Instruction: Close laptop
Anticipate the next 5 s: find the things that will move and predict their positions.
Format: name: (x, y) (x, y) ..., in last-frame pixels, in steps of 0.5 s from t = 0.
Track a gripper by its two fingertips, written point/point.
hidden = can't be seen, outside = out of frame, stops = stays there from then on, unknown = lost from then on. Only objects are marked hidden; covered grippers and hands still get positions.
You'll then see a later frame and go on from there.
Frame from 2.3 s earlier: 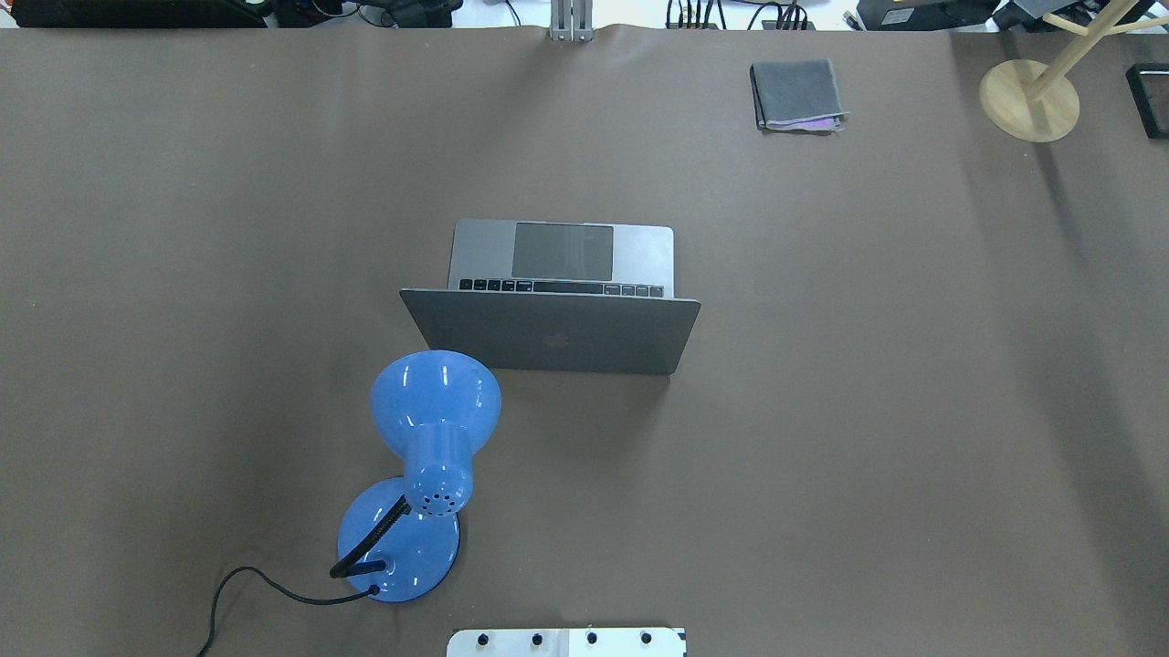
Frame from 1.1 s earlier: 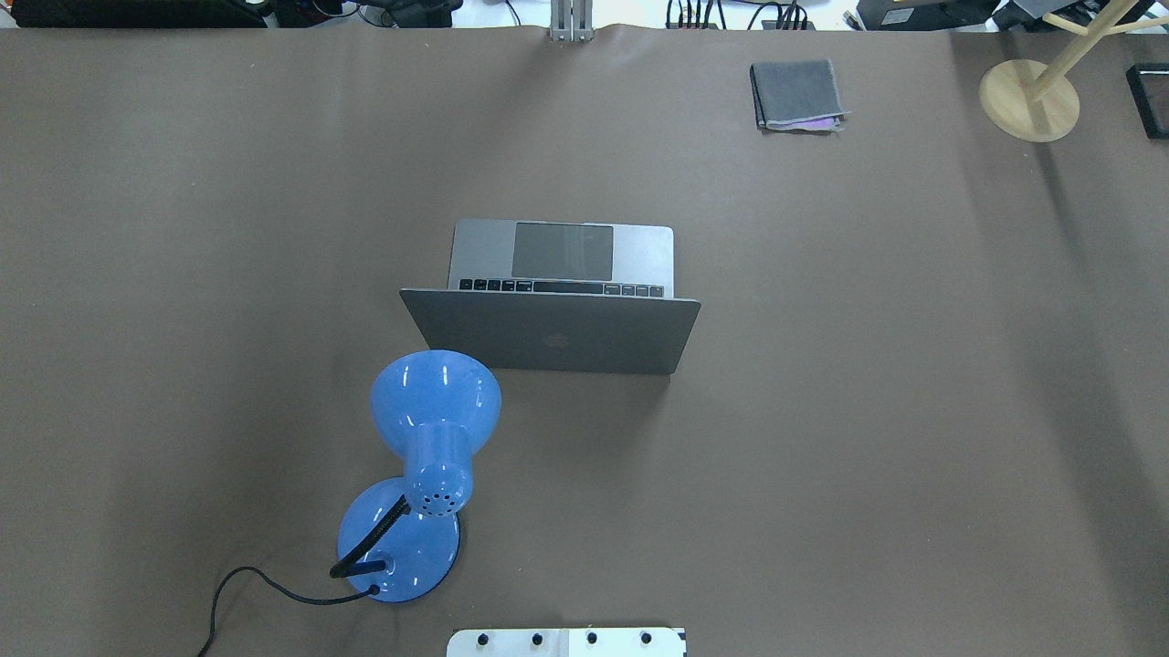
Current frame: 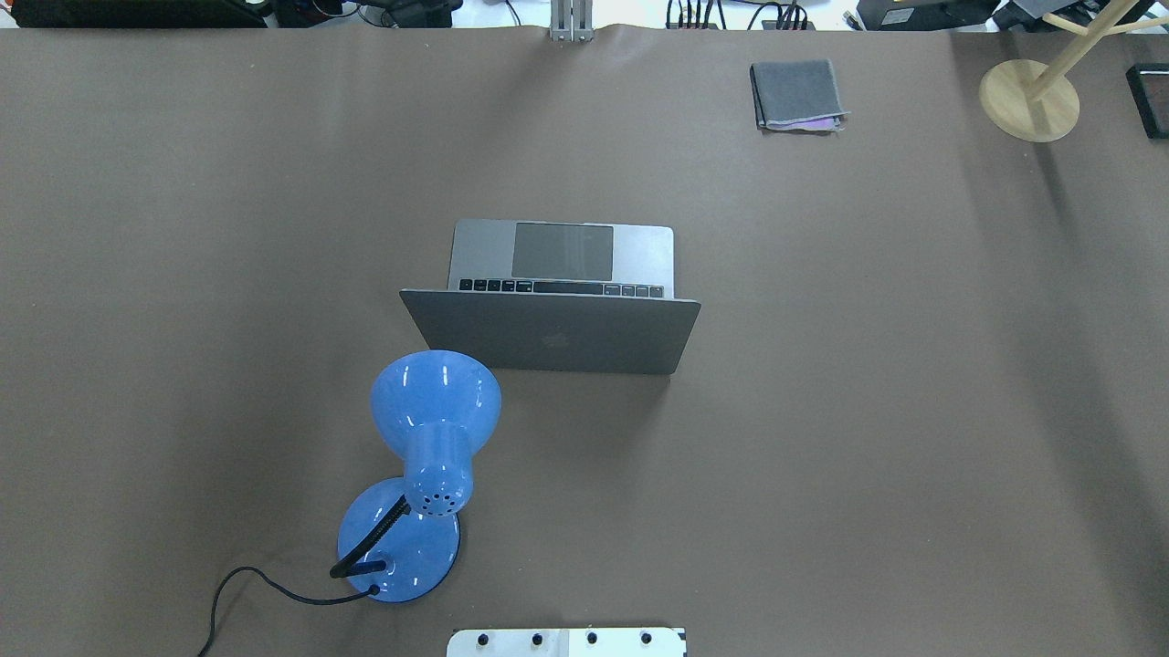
robot's left gripper: outside outside outside outside (88, 161)/(126, 162) (206, 206)/(206, 206) (293, 264)/(293, 264) (322, 294)/(322, 294) (362, 317)/(362, 317) (386, 340)/(386, 340) (403, 340)/(403, 340)
robot's right gripper: outside outside outside outside (1081, 304)/(1096, 307) (961, 317)/(961, 317) (844, 336)/(844, 336) (793, 360)/(793, 360) (734, 370)/(734, 370) (677, 363)/(677, 363) (666, 338)/(666, 338)

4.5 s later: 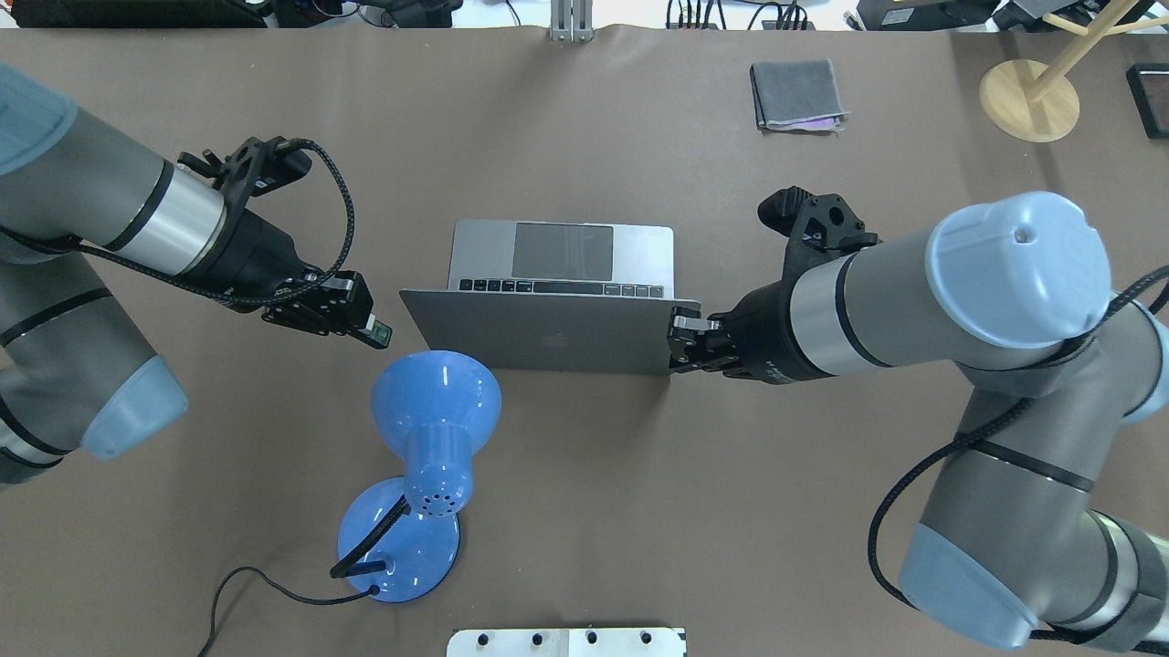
robot's left gripper: (387, 340)/(387, 340) (405, 341)/(405, 341) (424, 343)/(424, 343) (432, 334)/(432, 334) (429, 295)/(429, 295) (442, 265)/(442, 265) (456, 244)/(456, 244) (461, 221)/(461, 221) stops
robot's right gripper: (675, 361)/(675, 361) (666, 337)/(666, 337) (661, 321)/(661, 321) (662, 302)/(662, 302) (664, 274)/(664, 274) (658, 257)/(658, 257) (659, 253)/(659, 253) (655, 249)/(655, 249) (648, 243)/(648, 243) (649, 242)/(649, 242) (650, 228)/(650, 228)

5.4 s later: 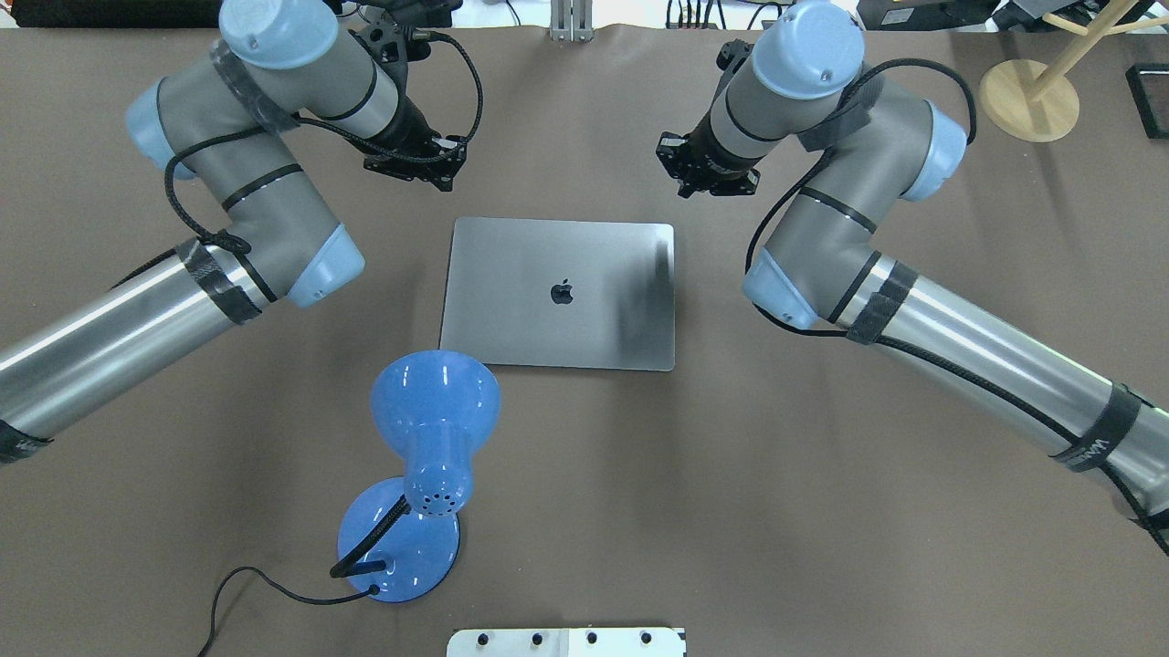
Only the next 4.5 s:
robot's left gripper: (450, 187)/(450, 187) (338, 161)/(341, 162) (124, 156)/(175, 181) outside outside outside outside outside outside outside
robot's right gripper: (684, 192)/(684, 192) (805, 165)/(807, 166) (949, 176)/(1000, 175) (1161, 229)/outside outside outside outside outside stops

